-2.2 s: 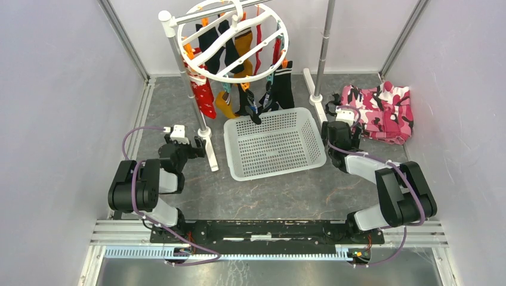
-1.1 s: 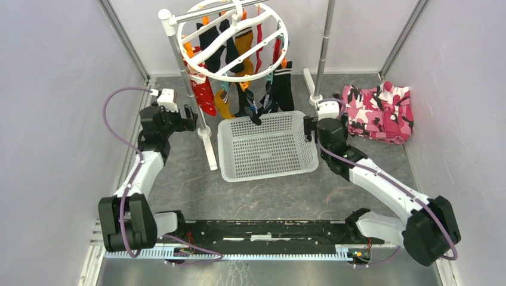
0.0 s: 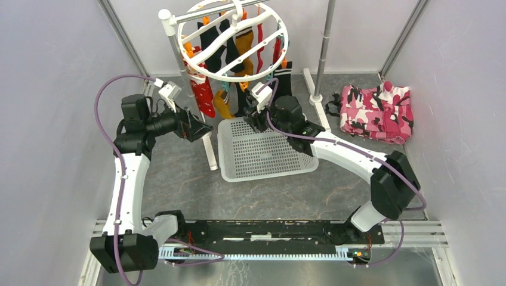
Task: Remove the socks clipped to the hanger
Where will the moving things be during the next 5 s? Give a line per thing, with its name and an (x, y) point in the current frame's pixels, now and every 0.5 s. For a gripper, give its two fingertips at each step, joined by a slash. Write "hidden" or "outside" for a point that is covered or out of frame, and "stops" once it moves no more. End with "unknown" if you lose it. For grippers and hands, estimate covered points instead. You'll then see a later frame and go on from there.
black and blue sock: (251, 109) (248, 113) (248, 125) (246, 134) (240, 137) (241, 136) stops
robot's left gripper: (199, 118)/(212, 126) (205, 121)/(217, 130) (211, 120)/(222, 132) (216, 123)/(226, 135) (228, 128)/(236, 142) (235, 134)/(239, 149) (240, 136)/(240, 136) (241, 138)/(241, 138) (241, 135)/(241, 135) (243, 131)/(243, 131) (237, 131)/(237, 131)
robot's right gripper: (244, 118)/(251, 111) (247, 109)/(247, 109) (248, 125)/(248, 125) (242, 133)/(242, 133) (236, 135)/(236, 135) (238, 133)/(238, 132) (241, 130)/(244, 120) (237, 96)/(250, 82) (235, 87)/(246, 77) (236, 83)/(240, 81) (242, 81)/(242, 81)

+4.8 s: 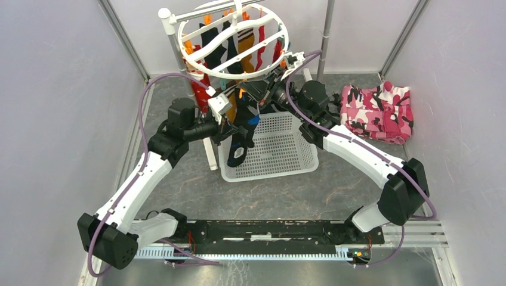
black and blue sock: (244, 132) (240, 133) (256, 150) stops
black and blue sock: hidden hidden (278, 88) (278, 92) (278, 94) (270, 105) (252, 131) (253, 130) (252, 133) (248, 127) (247, 126)
black sock with white stripes: (281, 88) (283, 88) (288, 81) (274, 81) (278, 82) (283, 87) (276, 102) (274, 99) (274, 100) stops
black sock with white stripes: hidden hidden (287, 75) (279, 74) (282, 76) (286, 82) (282, 85) (281, 87) (280, 87) (277, 90) (276, 90)
plain red sock: (277, 57) (279, 57) (267, 57) (267, 57) (270, 59) (281, 61) (278, 62) (275, 62) (277, 65) (277, 71) (277, 72)
robot's left gripper: (239, 128)/(239, 128) (235, 130)/(236, 131) (230, 121)/(242, 138) (230, 120)/(243, 137) (229, 119)/(242, 136) (230, 116)/(242, 134) (234, 117)/(245, 136) (242, 120)/(250, 140) (248, 127)/(251, 137) (246, 130)/(246, 130) (247, 129)/(247, 129)
robot's right gripper: (242, 82)/(242, 82) (239, 83)/(245, 79) (270, 98)/(285, 90) (276, 96)/(293, 90) (280, 85)/(280, 85) (267, 106)/(267, 106) (254, 116)/(255, 116) (249, 122)/(249, 120) (247, 128)/(246, 122) (247, 103)/(257, 90) (239, 91)/(247, 82)

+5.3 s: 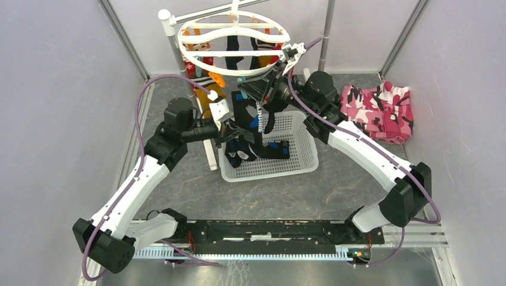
black and blue sock: (247, 126) (244, 130) (246, 141) (252, 156) stops
black sock with white stripes: (271, 103) (275, 99) (281, 94) (281, 97) (271, 110) (258, 126) (254, 128) (251, 125) (249, 125) (248, 128) (246, 144)
black sock with white stripes: (276, 90) (279, 88) (283, 84) (284, 84) (282, 87) (278, 92) (276, 95) (274, 99) (274, 103) stops
plain red sock: (277, 73) (276, 70) (273, 65) (272, 65) (278, 69) (286, 74) (290, 77) (287, 78) (285, 86) (283, 91) (286, 84)
robot's left gripper: (247, 130)/(247, 130) (242, 131)/(242, 131) (235, 121)/(245, 137) (231, 116)/(244, 135) (238, 119)/(249, 139) (242, 114)/(252, 135) (249, 118)/(253, 138) (248, 133)/(248, 133) (246, 136)/(246, 136) (246, 136)/(246, 136) (241, 130)/(246, 141)
robot's right gripper: (238, 82)/(241, 80) (238, 90)/(249, 80) (277, 104)/(297, 93) (279, 83)/(280, 83) (269, 102)/(269, 102) (251, 117)/(251, 117) (247, 121)/(247, 121) (248, 124)/(254, 111) (249, 92)/(259, 79) (248, 82)/(251, 79) (247, 81)/(251, 77)

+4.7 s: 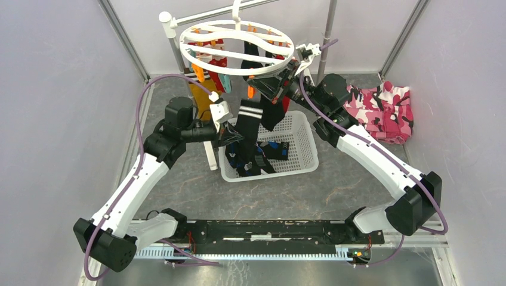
black sock with white stripes: (247, 133) (244, 154) stops
black sock with white stripes: (273, 104) (273, 105) (275, 102) (272, 103) (271, 103) (254, 119) (252, 124) (246, 124) (248, 126) stops
plain red sock: (284, 90) (287, 78) (291, 81) (289, 82) (288, 84) (282, 86) (280, 90) (279, 90) (280, 95) stops
robot's left gripper: (245, 136)/(245, 136) (237, 120)/(247, 140) (236, 115)/(248, 134) (236, 114)/(247, 134) (236, 114)/(247, 133) (238, 108)/(250, 128) (246, 111)/(254, 130) (251, 124)/(251, 124) (253, 135)/(253, 135) (254, 141)/(254, 141) (253, 143)/(253, 143)
robot's right gripper: (249, 79)/(249, 79) (248, 97)/(260, 86) (280, 98)/(294, 90) (274, 97)/(277, 95) (270, 104)/(270, 104) (254, 115)/(254, 115) (250, 121)/(250, 121) (248, 125)/(254, 114) (258, 101)/(264, 89) (255, 91)/(257, 81) (254, 86)/(254, 78)

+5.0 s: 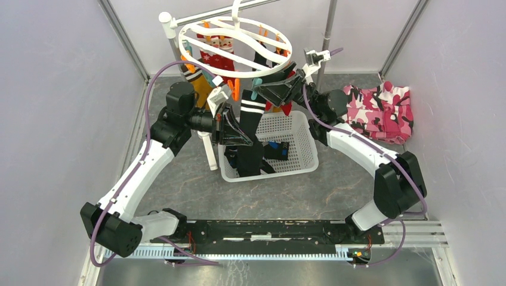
black sock with white stripes: (250, 128) (249, 127) (250, 125) (252, 124) (252, 123) (250, 124) (252, 129) (256, 133) (257, 134) (256, 138) (249, 143)
plain red sock: (276, 95) (274, 97) (274, 98) (274, 101) (271, 103) (268, 103) (272, 102) stops
robot's left gripper: (253, 143)/(253, 143) (254, 141)/(254, 141) (246, 129)/(247, 133) (242, 135)/(243, 138) (242, 105)/(252, 127) (250, 100)/(256, 111) (258, 110)/(258, 110) (258, 116)/(258, 116) (259, 117)/(259, 117) (258, 119)/(258, 119) (254, 124)/(254, 124)
robot's right gripper: (254, 86)/(254, 78) (254, 79)/(254, 78) (254, 86)/(257, 81) (257, 87)/(257, 86) (255, 87)/(256, 86) (249, 90)/(251, 87) (256, 97)/(263, 88) (259, 98)/(263, 89) (249, 97)/(249, 90) (250, 87)/(250, 85) (247, 86)/(248, 85)

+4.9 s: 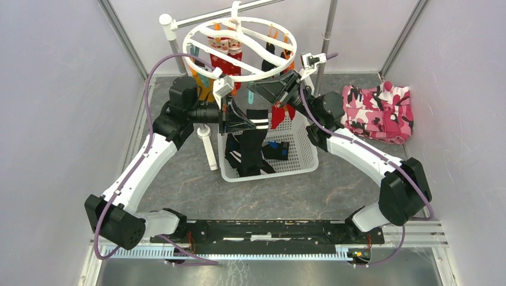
black sock with white stripes: (252, 141) (241, 151) (245, 151) stops
plain red sock: (277, 104) (266, 96) (273, 93) (273, 96) (264, 107) (255, 115) (253, 117) (251, 120) (251, 121) (246, 139) (241, 159)
robot's left gripper: (256, 126)/(256, 126) (238, 110)/(249, 127) (237, 107)/(248, 126) (238, 109)/(249, 127) (240, 109)/(250, 127) (245, 109)/(253, 128) (251, 122)/(251, 122) (249, 125)/(249, 125) (249, 127)/(249, 127) (247, 129)/(249, 135) (242, 122)/(249, 139)
robot's right gripper: (249, 84)/(249, 84) (250, 98)/(256, 90) (268, 100)/(283, 92) (271, 94)/(272, 93) (262, 106)/(262, 106) (250, 113)/(250, 113) (247, 118)/(249, 112) (252, 93)/(262, 84) (250, 85)/(255, 81) (251, 82)/(255, 79) (275, 98)/(290, 91)

